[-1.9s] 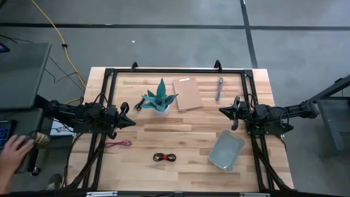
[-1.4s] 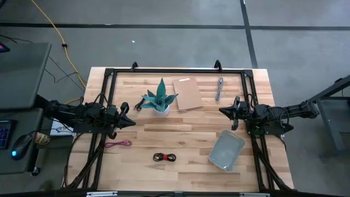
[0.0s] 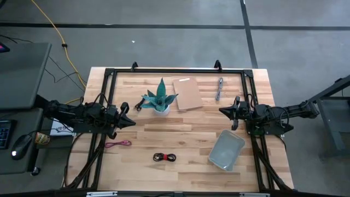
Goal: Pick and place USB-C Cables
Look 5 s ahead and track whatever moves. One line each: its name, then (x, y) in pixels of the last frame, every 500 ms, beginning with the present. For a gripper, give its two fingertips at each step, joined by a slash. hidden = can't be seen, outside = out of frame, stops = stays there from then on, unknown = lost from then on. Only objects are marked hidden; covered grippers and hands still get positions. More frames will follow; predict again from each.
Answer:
robot's right gripper: (219, 109)/(219, 109) (219, 109)/(219, 109) (219, 109)/(219, 109) (219, 109)/(219, 109) (219, 109)/(219, 109) (219, 109)/(219, 109) (219, 109)/(219, 109) (219, 109)/(219, 109) (219, 109)/(219, 109) (219, 108)/(219, 107) (219, 86)/(223, 83)

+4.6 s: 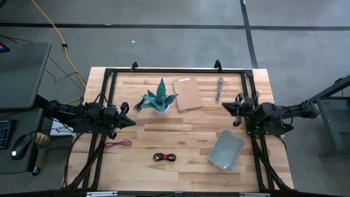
gray coiled cable: (219, 89) (219, 89) (219, 89) (219, 89) (220, 89) (219, 91) (216, 97) (213, 104) (211, 111) (213, 139) (224, 152)
robot's right gripper: (222, 103)/(222, 103) (219, 83)/(225, 80) (218, 86)/(227, 85) (217, 90)/(225, 91) (219, 91)/(223, 91) (220, 91)/(221, 90) (215, 103)/(215, 103) (215, 106)/(215, 106) (212, 112)/(212, 112) (215, 141)/(215, 141) (228, 154)/(228, 154)

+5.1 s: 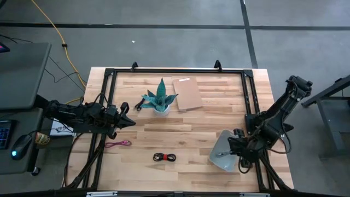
robot's left gripper: (135, 124)/(135, 124) (135, 124)/(135, 124) (135, 124)/(135, 124) (135, 124)/(135, 124) (135, 124)/(135, 124) (135, 124)/(135, 124) (135, 124)/(135, 124) (135, 124)/(135, 124) (135, 124)/(135, 124) (135, 124)/(135, 124) (136, 116)/(136, 116)
robot's right gripper: (231, 153)/(231, 153) (231, 151)/(230, 151) (229, 148)/(229, 147) (228, 148)/(228, 147) (226, 149)/(227, 143) (228, 152)/(228, 146) (213, 123)/(215, 114) (198, 105)/(200, 97) (197, 111)/(197, 103) stops

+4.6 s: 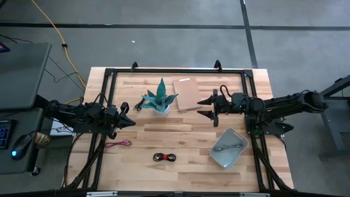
small black coiled cable: (141, 103) (141, 103) (141, 103) (141, 103) hidden hidden hidden (133, 87) (141, 81) (156, 113) (162, 118)
robot's left gripper: (135, 124)/(135, 124) (136, 116)/(135, 116) (131, 105)/(131, 106) (140, 96)/(144, 102) (139, 99)/(144, 104) (139, 102)/(145, 106) (140, 104)/(143, 106) (133, 98)/(133, 98) (142, 82)/(142, 82) (157, 115)/(157, 115) (162, 121)/(162, 121)

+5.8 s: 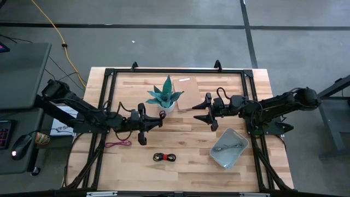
small black coiled cable: (161, 119) (165, 120) (169, 122) (171, 122) (172, 122) (175, 125) (178, 126) (178, 126) (178, 126) (181, 125) (184, 123)
robot's left gripper: (162, 121)/(162, 121) (162, 121)/(162, 121) (164, 122)/(164, 122) (170, 123)/(170, 123) (170, 123)/(170, 123) (175, 126)/(176, 126) (177, 127)/(177, 128) (177, 127)/(177, 128) (177, 126)/(177, 129) (163, 121)/(165, 129) (148, 117)/(149, 125)
robot's right gripper: (193, 116)/(192, 109) (193, 116)/(192, 109) (190, 119)/(189, 111) (176, 125)/(175, 116) (174, 126)/(173, 118) (174, 127)/(173, 118) (174, 127)/(173, 118) (174, 126)/(173, 119) (174, 124)/(173, 123) (177, 123)/(177, 122) (182, 121)/(182, 120)

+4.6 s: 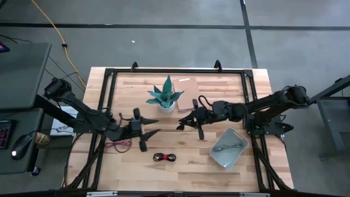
small black coiled cable: (182, 125) (185, 123) (198, 124) (212, 125) hidden hidden hidden hidden hidden hidden hidden
robot's left gripper: (159, 121)/(160, 128) (148, 117)/(149, 125) stops
robot's right gripper: (179, 123)/(179, 122) (182, 120)/(182, 119) (186, 117)/(186, 117) (207, 124)/(207, 123) (217, 147)/(217, 147) (222, 148)/(222, 148) (225, 148)/(225, 148) (226, 151)/(226, 151) (225, 152)/(225, 152) stops

